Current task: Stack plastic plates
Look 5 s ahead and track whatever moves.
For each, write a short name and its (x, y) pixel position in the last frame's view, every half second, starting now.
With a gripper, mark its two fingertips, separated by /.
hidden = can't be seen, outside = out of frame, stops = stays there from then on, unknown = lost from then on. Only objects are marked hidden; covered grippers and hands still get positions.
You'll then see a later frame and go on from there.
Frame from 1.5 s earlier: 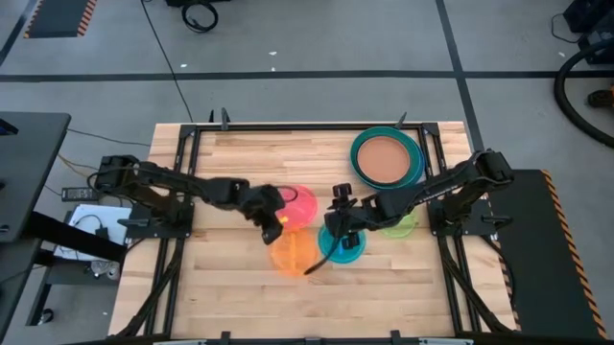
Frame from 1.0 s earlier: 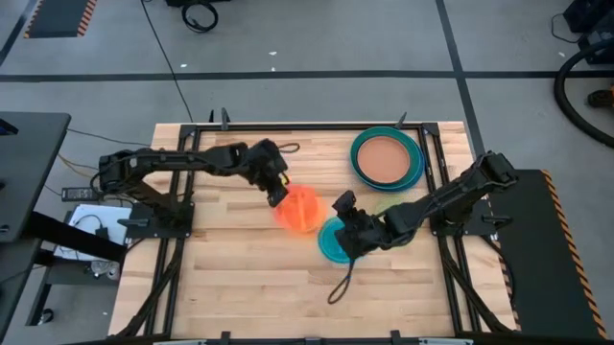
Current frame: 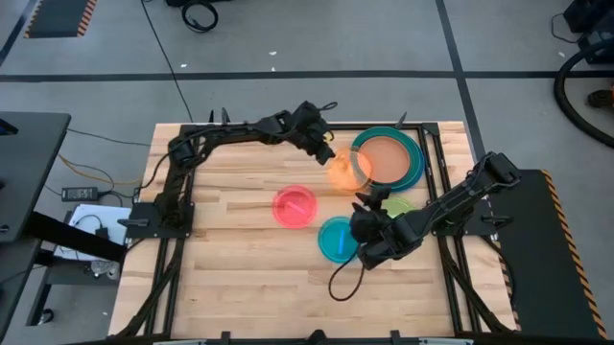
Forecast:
translucent orange plate: (348, 170) (364, 164) (379, 158) stops
robot's left gripper: (335, 158)/(335, 158) (355, 153)/(355, 153) (359, 146)/(359, 147) (357, 147)/(358, 147) (358, 152)/(362, 154) (348, 169)/(349, 174) (327, 203)/(327, 210) (305, 220)/(304, 226) (295, 225)/(294, 230) (284, 227)/(282, 232) (287, 222)/(285, 227)
robot's right gripper: (353, 203)/(356, 194) (368, 196)/(374, 186) (372, 195)/(379, 186) (369, 202)/(375, 192) (370, 204)/(375, 194) (372, 213)/(377, 204) (371, 234)/(374, 224) (368, 238)/(371, 228) stops

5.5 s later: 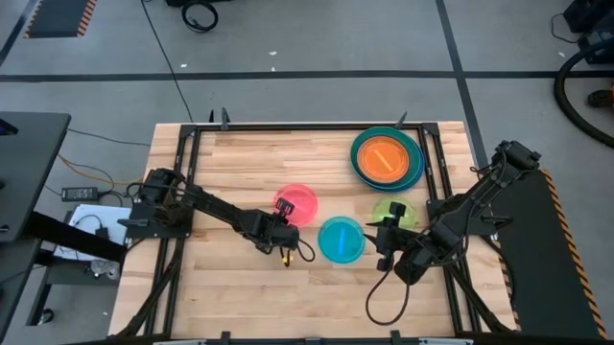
translucent pink plate: (296, 205) (315, 191) (335, 177) (354, 165) (375, 160) (383, 159) stops
robot's left gripper: (284, 222)/(284, 223) (295, 216)/(295, 217) (321, 195)/(321, 195) (336, 175)/(336, 175) (351, 168)/(351, 168) (367, 166)/(366, 167) (365, 166)/(359, 173) (343, 193)/(336, 198) (328, 224)/(321, 229) (321, 238)/(315, 244) (323, 243)/(316, 247)
robot's right gripper: (364, 234)/(366, 225) (362, 231)/(364, 221) (359, 217)/(363, 208) (359, 207)/(364, 199) (361, 199)/(367, 191) (360, 200)/(365, 192) (360, 203)/(365, 195) (367, 231)/(368, 221) (371, 240)/(371, 231) stops

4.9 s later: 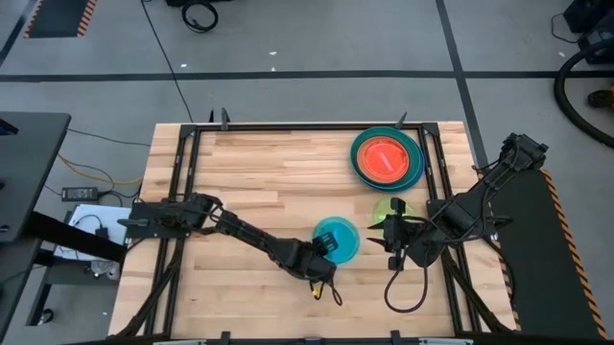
translucent blue plate: (336, 240) (344, 225) (352, 210) (361, 195) (373, 184) (378, 174) (375, 165) (364, 167) (352, 169) (347, 175) (348, 174)
robot's left gripper: (322, 243)/(315, 247) (318, 247)/(317, 248) (323, 234)/(322, 234) (341, 204)/(340, 205) (354, 192)/(354, 192) (357, 181)/(357, 181) (355, 172)/(355, 172) (339, 171)/(339, 171) (329, 182)/(329, 182) (326, 186)/(326, 186) (326, 188)/(326, 188)
robot's right gripper: (367, 239)/(368, 229) (367, 239)/(367, 229) (367, 239)/(368, 230) (368, 245)/(369, 235) (363, 241)/(364, 231) (361, 237)/(362, 227) (359, 221)/(361, 211) (362, 206)/(364, 196) (358, 202)/(356, 189) (360, 200)/(357, 189) (361, 194)/(358, 186)

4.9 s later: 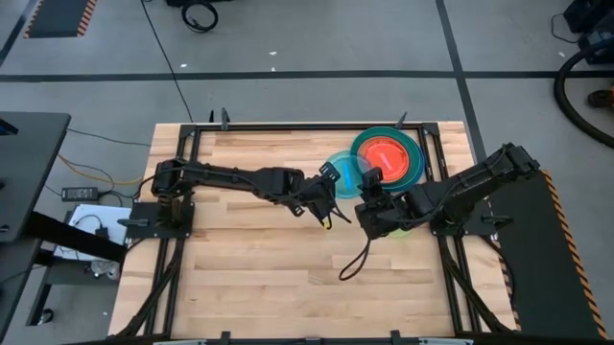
translucent blue plate: (348, 174) (349, 173) (349, 172) (350, 172) (352, 174) (369, 166) (378, 160) (385, 158) stops
robot's left gripper: (326, 187)/(326, 187) (326, 187)/(326, 187) (326, 186)/(326, 187) (330, 185)/(329, 187) (329, 183)/(325, 189) (306, 195)/(304, 202) (292, 200)/(290, 207) (277, 195)/(277, 202) (263, 191)/(265, 198) stops
robot's right gripper: (361, 194)/(358, 186) (360, 193)/(359, 187) (360, 193)/(360, 192) (360, 195)/(359, 194) (361, 197)/(360, 196) (369, 189)/(369, 188) (375, 174)/(376, 173) (379, 169)/(380, 168) (379, 174)/(380, 172) (372, 185)/(376, 179) (374, 212)/(379, 206)

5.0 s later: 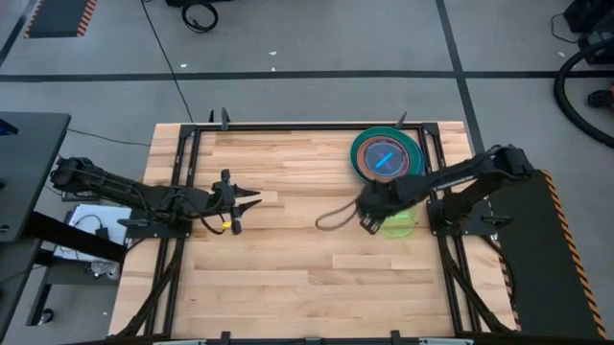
translucent lime green plate: (394, 217) (394, 217) (394, 217) (393, 217) (390, 213) (386, 203) (381, 193) (377, 184) (376, 172) (386, 157) (386, 156)
robot's right gripper: (374, 212)/(379, 206) (373, 231)/(377, 225) (380, 236)/(384, 230) (382, 234)/(382, 233) (381, 233)/(381, 232) (375, 220)/(375, 220) (375, 215)/(375, 215) (368, 203)/(368, 203) (374, 191)/(374, 191) (381, 177)/(381, 177) (382, 174)/(383, 171)

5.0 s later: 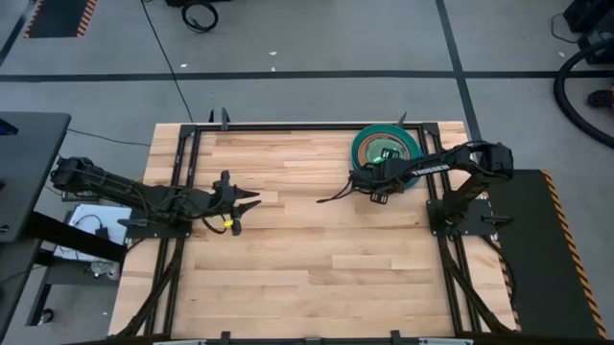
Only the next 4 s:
robot's left gripper: (260, 195)/(262, 201) (254, 194)/(256, 200) (240, 190)/(241, 195) (231, 193)/(231, 194) (232, 212)/(232, 213) (211, 255)/(211, 256) stops
robot's right gripper: (382, 174)/(383, 171) (379, 172)/(383, 165) (369, 166)/(373, 159) (380, 161)/(384, 156) (389, 156)/(392, 151) stops

